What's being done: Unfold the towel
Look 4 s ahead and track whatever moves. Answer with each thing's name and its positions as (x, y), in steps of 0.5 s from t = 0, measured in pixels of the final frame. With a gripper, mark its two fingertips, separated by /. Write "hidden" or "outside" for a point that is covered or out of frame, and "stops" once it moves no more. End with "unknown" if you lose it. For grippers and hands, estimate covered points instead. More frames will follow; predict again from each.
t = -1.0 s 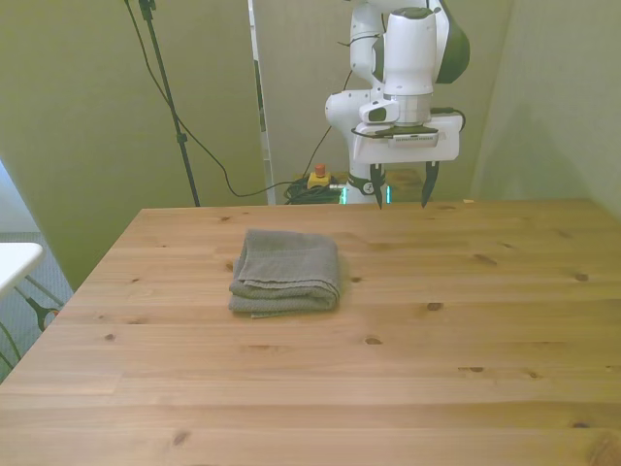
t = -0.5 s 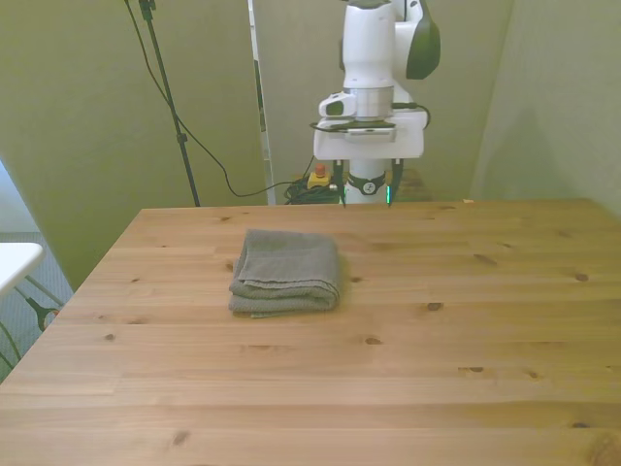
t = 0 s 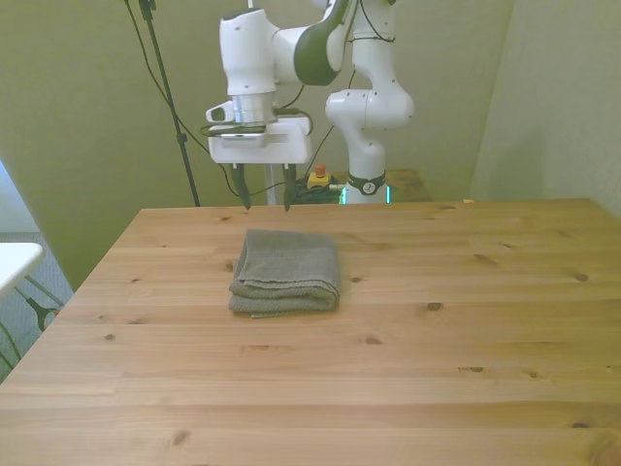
gray towel: (286, 273) (286, 273) (286, 273) (286, 273) (289, 271) (295, 269) (311, 271) (350, 266) (364, 264)
gripper: (245, 207)/(280, 209) (241, 233)/(274, 225) (252, 243)/(284, 233) (252, 246)/(281, 236) (260, 242)/(271, 238) (294, 219)/(295, 219) (361, 210)/(361, 210) (408, 210)/(408, 210) (421, 207)/(421, 207)

